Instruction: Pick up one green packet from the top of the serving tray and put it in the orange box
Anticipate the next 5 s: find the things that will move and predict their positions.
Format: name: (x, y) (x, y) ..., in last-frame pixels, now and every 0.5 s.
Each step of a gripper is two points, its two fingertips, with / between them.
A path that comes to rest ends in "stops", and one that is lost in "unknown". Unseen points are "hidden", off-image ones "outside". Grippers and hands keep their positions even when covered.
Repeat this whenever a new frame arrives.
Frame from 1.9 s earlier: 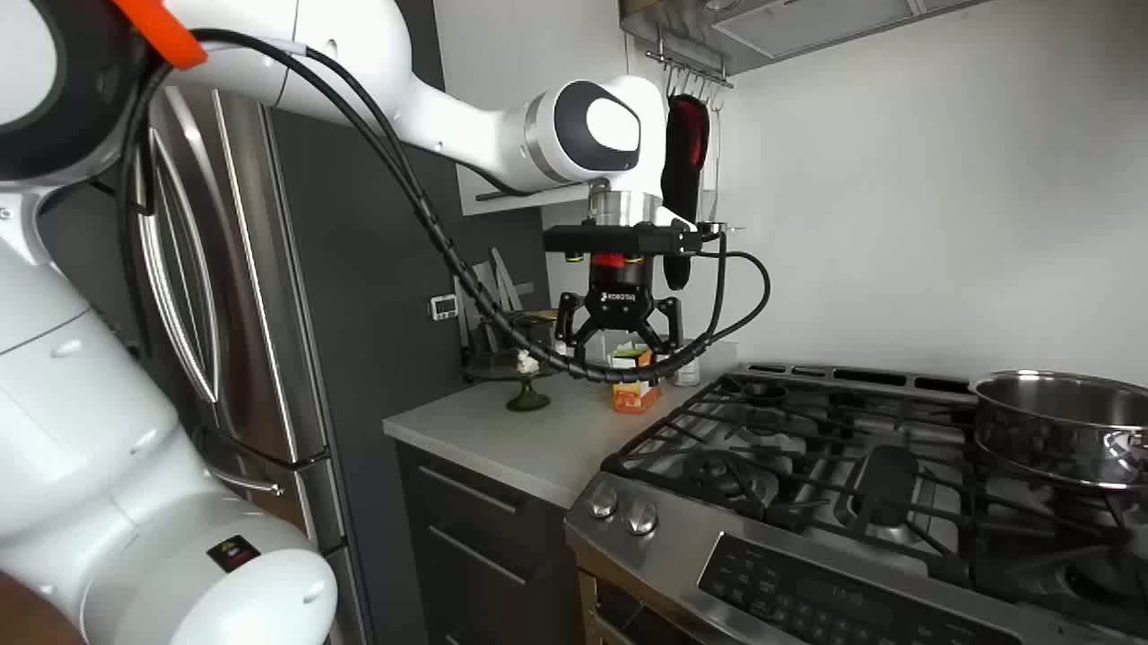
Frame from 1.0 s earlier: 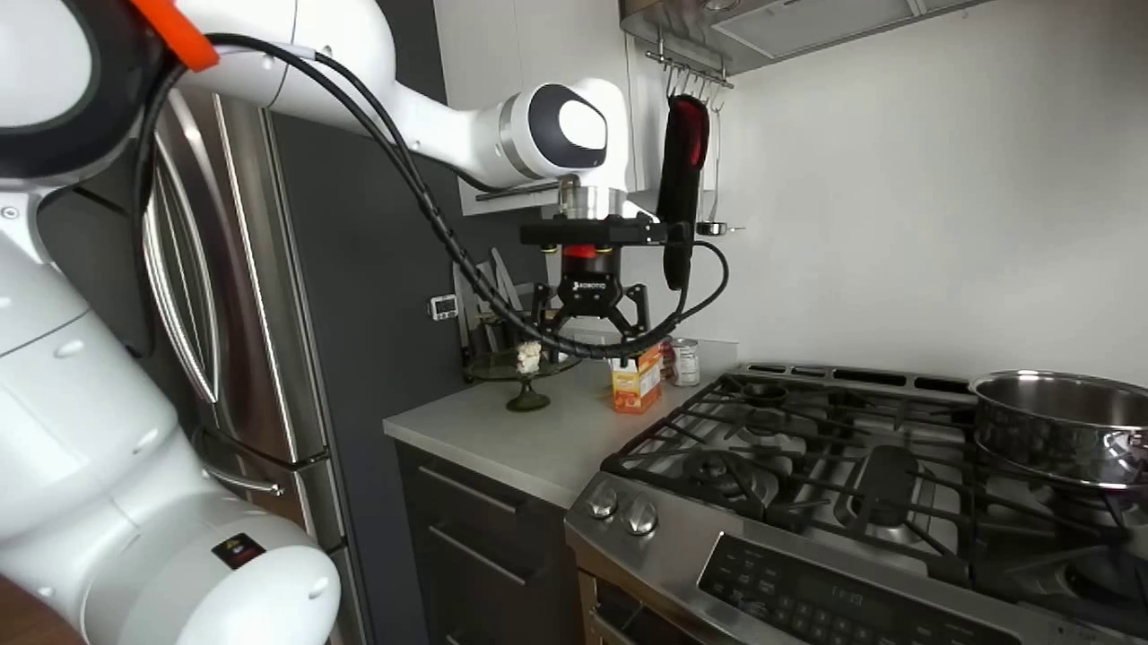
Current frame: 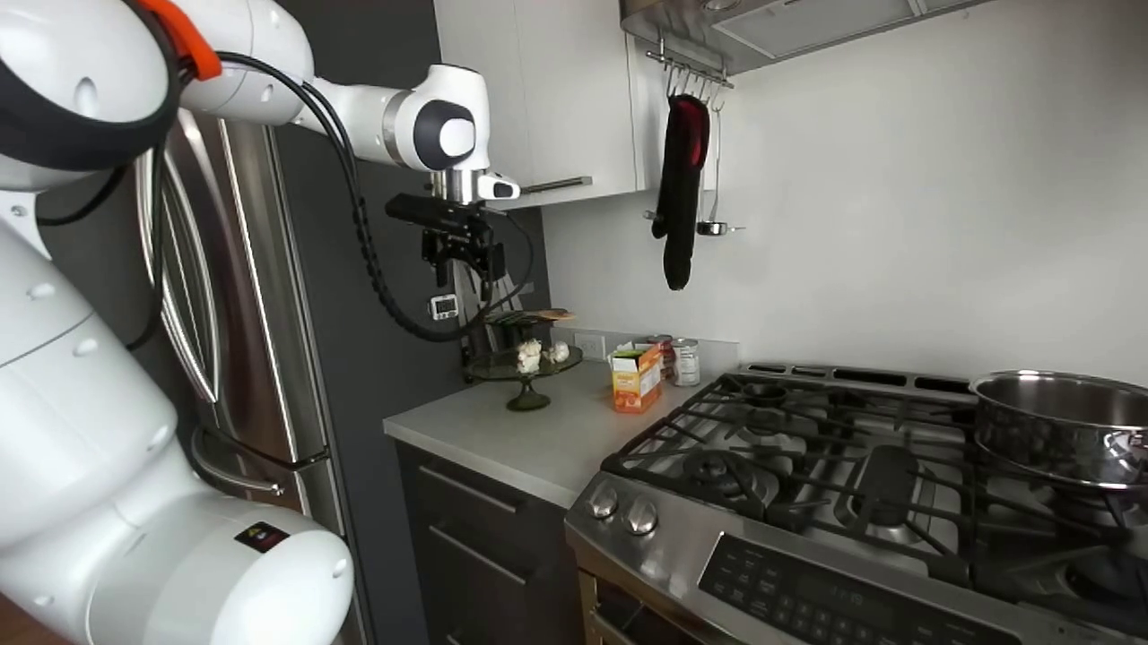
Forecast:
gripper: (488, 300)/(447, 288) (490, 296)/(451, 284) (482, 293)/(447, 280) (475, 306)/(449, 288) (491, 305)/(473, 286) (495, 304)/(476, 286) (510, 310)/(490, 292) (517, 311)/(498, 295) (523, 314)/(505, 300) (527, 314)/(510, 303) (533, 310)/(515, 299)

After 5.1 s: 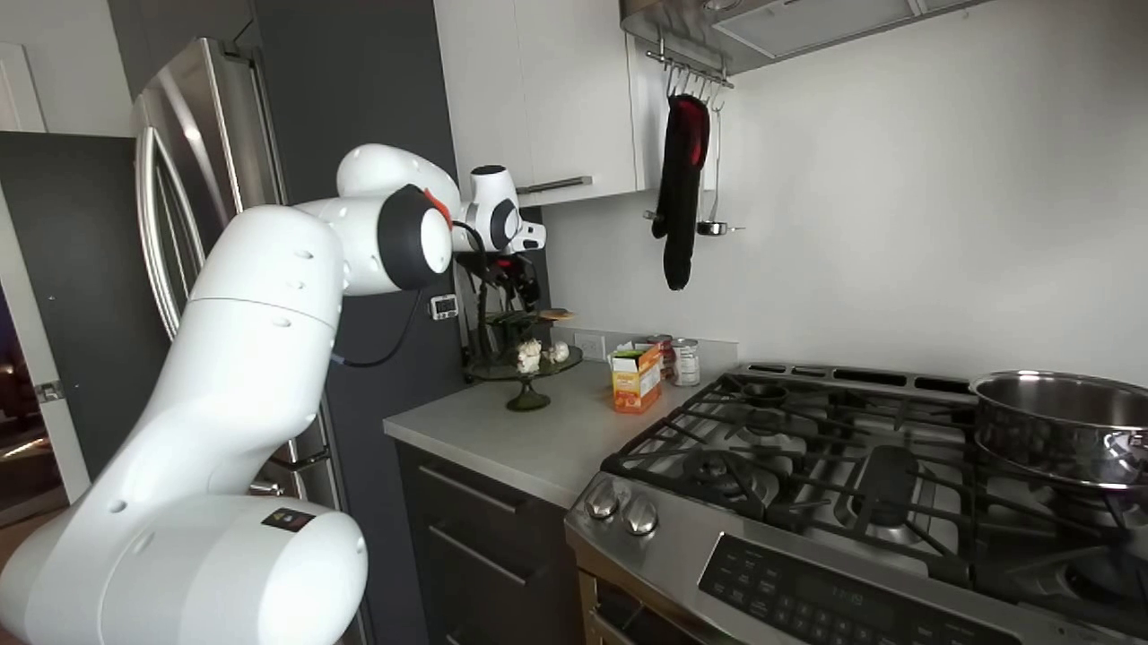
gripper: (533, 310)/(515, 299) (528, 317)/(511, 306) (528, 315)/(511, 305) (530, 319)/(513, 309) (529, 320)/(513, 311) (525, 320)/(510, 311) (521, 319)/(509, 313) (513, 318)/(513, 317) (510, 315)/(510, 315) (500, 316)/(499, 316) (509, 311)/(496, 303)

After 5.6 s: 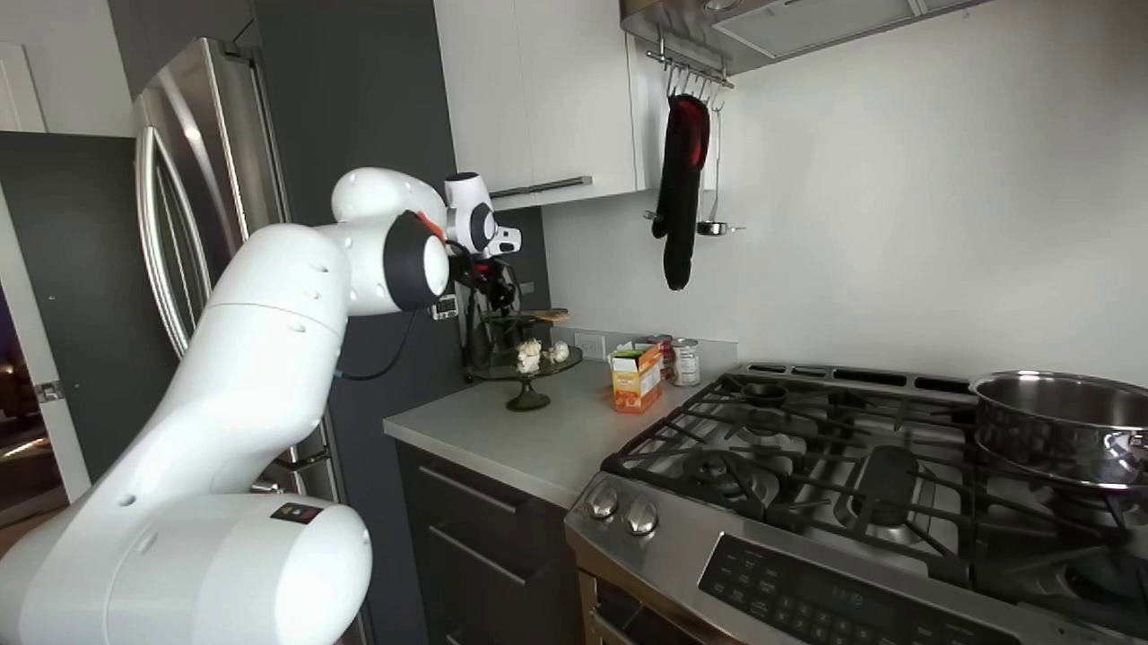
gripper: (509, 314)/(500, 309) (507, 311)/(507, 311) (505, 316)/(504, 316) (503, 314)/(503, 314) (501, 303)/(490, 298) (482, 299)/(464, 279) (478, 318)/(467, 292) (476, 314)/(465, 288) (479, 324)/(471, 295) (487, 337)/(479, 306) (497, 332)/(490, 302)

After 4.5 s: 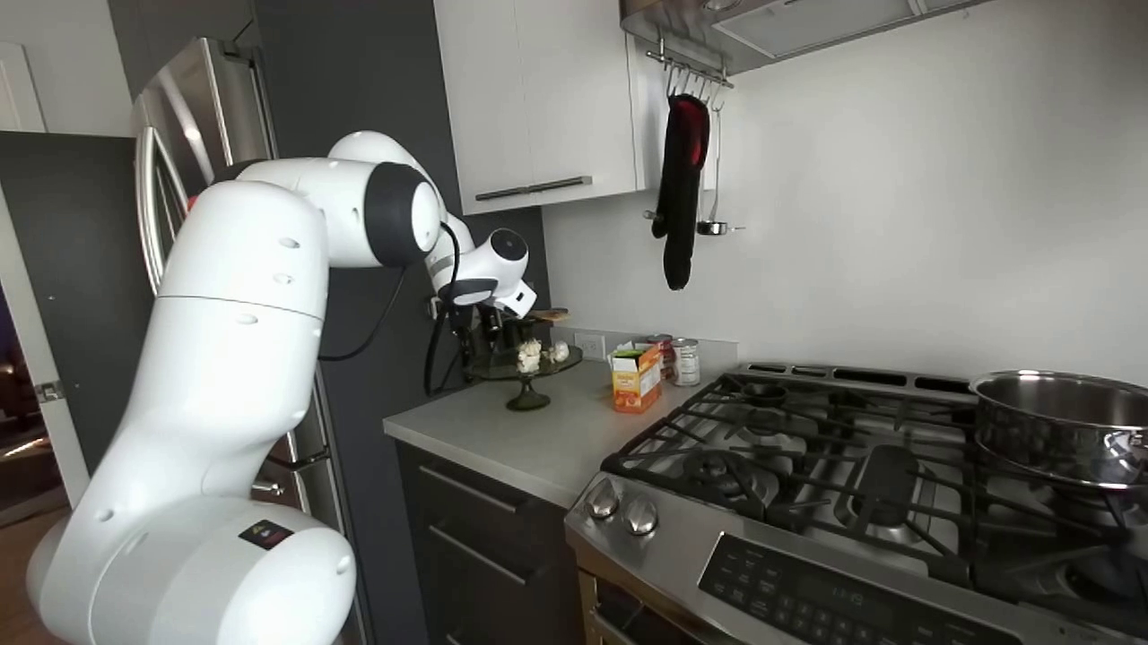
green packet: (508, 317) hidden hidden hidden hidden hidden hidden hidden hidden (506, 301) (530, 298)
gripper: (487, 337)/(479, 305) (497, 331)/(491, 303) (491, 333)/(487, 312) (484, 333)/(480, 313) (484, 330)/(480, 311) (484, 326)/(481, 312) (482, 328)/(479, 314) (482, 321)/(482, 317) (482, 315)/(482, 315) (486, 291)/(486, 291) (517, 291)/(517, 291)

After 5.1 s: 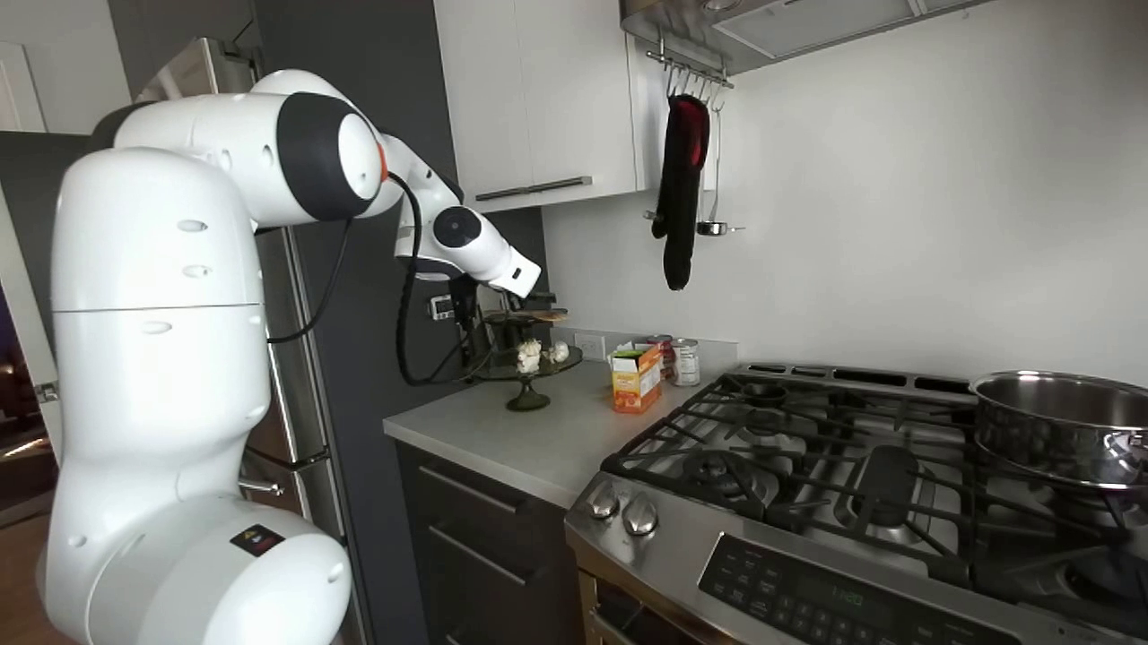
green packet: (536, 297) (552, 303) (568, 309) (582, 317) (597, 327) (611, 337) (621, 345) (626, 350) stops
gripper: (526, 295)/(526, 295) (550, 311)/(550, 311) (551, 310)/(551, 310) (575, 313)/(575, 313) (593, 327)/(593, 327) (601, 337)/(601, 337) (606, 342)/(606, 341) (610, 349)/(609, 347) (613, 330)/(607, 309) (591, 333)/(579, 302) (568, 336)/(544, 311)

